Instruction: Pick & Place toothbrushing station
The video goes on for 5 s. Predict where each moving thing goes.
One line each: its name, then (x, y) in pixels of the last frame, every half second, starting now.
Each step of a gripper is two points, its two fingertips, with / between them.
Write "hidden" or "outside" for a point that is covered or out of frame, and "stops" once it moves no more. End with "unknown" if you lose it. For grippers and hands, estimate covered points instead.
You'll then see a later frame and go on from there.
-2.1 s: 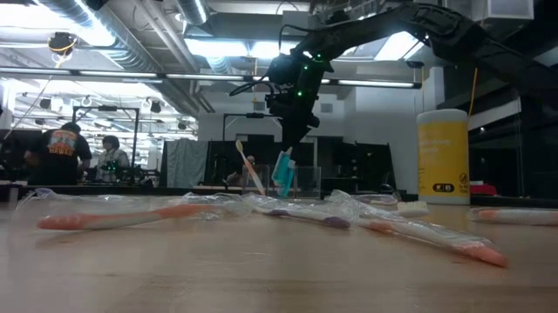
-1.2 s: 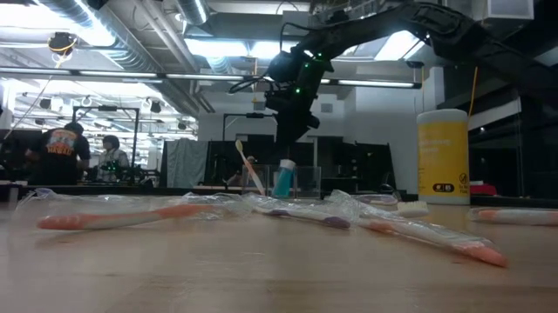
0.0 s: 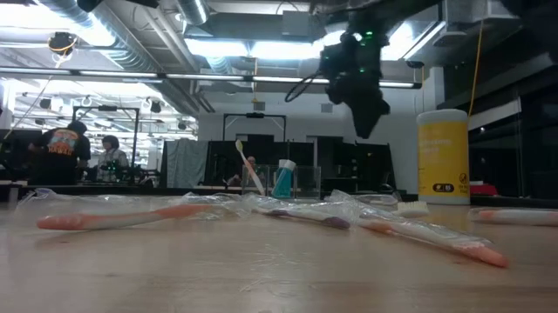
wrapped purple toothbrush: (373, 200) (373, 200) (373, 200) (370, 185) (361, 149) (347, 139) (332, 135) (317, 132) (304, 132) (308, 152) (316, 162)
robot's left gripper: (159, 6)/outside (160, 4)/outside outside outside stops
robot's right gripper: (359, 136)/(364, 139) (389, 177)/(394, 179) (397, 195)/(403, 196) (396, 196)/(396, 196) (363, 107)/(363, 107) (318, 69)/(318, 69) (303, 67)/(303, 67) (309, 90)/(309, 90) (306, 83)/(306, 83) (309, 108)/(309, 108) (317, 106)/(322, 119)

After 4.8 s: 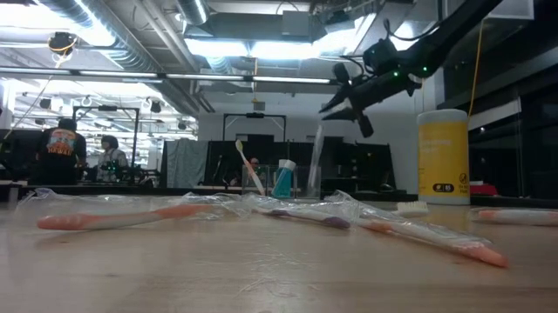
wrapped orange toothbrush: (528, 217) (528, 217) (528, 217) (527, 217) (524, 217) (522, 218) (417, 100) (311, 59) (273, 77) (250, 103) (249, 116)
robot's left gripper: outside outside (158, 25)/(164, 12) (165, 24)/(169, 10) (170, 16)/(174, 1) (173, 8)/outside (176, 4)/outside (177, 5)/outside outside outside outside
robot's right gripper: (318, 111)/(321, 117) (325, 84)/(332, 102) (426, 127)/(430, 137) outside outside outside (480, 110)/(480, 111) (314, 25)/(314, 25) (241, 23)/(241, 23) (247, 80)/(247, 80) (256, 105)/(255, 105)

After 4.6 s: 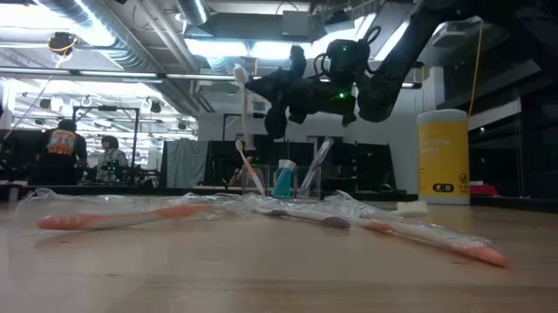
wrapped orange toothbrush: (245, 108) (249, 118) (254, 127) (257, 133) (249, 126) (247, 141) (250, 150) (250, 148) (247, 150) (244, 153) (242, 156)
robot's left gripper: outside outside outside outside outside outside outside outside outside outside (172, 39)/(183, 26)
robot's right gripper: (249, 85)/(249, 85) (256, 108)/(256, 108) (254, 103)/(254, 103) (257, 114)/(257, 114) (244, 92)/(244, 92) (240, 122)/(240, 122) (249, 126)/(249, 126) (249, 109)/(245, 118) (255, 101)/(248, 112) (255, 107)/(248, 117) outside

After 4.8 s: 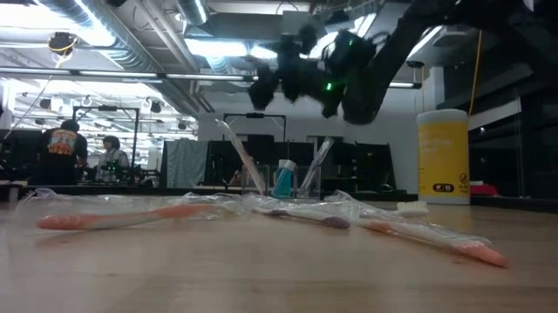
robot's left gripper: outside (189, 82)/(204, 75) (229, 127)/(237, 122) (247, 127)/(254, 122) (226, 137)/(233, 134) (236, 136)/(242, 131) (249, 125)/(254, 120) (149, 126)/(158, 124) (104, 119)/(125, 122) (100, 168)/(128, 164) (88, 186)/(111, 183)
robot's right gripper: (259, 43)/(248, 54) outside outside outside outside outside outside outside outside outside outside

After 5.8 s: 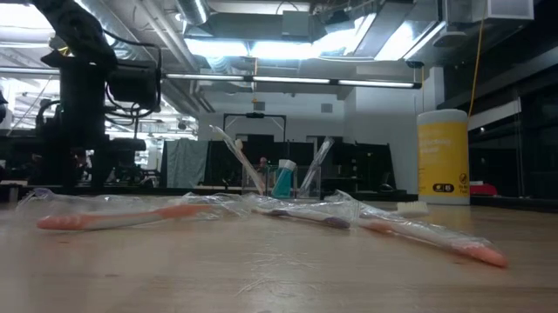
robot's left gripper: (72, 203)/(92, 200) (110, 195)/(111, 195) (203, 141)/(203, 141) (188, 168)/(194, 164) (191, 189)/(205, 181) (206, 193)/(218, 187) (175, 177)/(188, 175) (178, 192)/(190, 190) (179, 202)/(190, 200) (186, 201)/(186, 201) (228, 162)/(228, 162)

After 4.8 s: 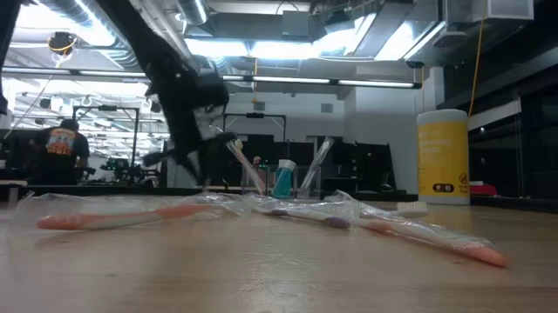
robot's left gripper: (205, 185)/(205, 185) (225, 167)/(226, 166) (217, 190)/(229, 185) (224, 206)/(237, 202) (219, 210)/(220, 210) (222, 184)/(222, 184) (217, 169)/(218, 169) (212, 191)/(229, 190) (219, 199)/(233, 197) (226, 201)/(228, 201) (247, 168)/(248, 167)

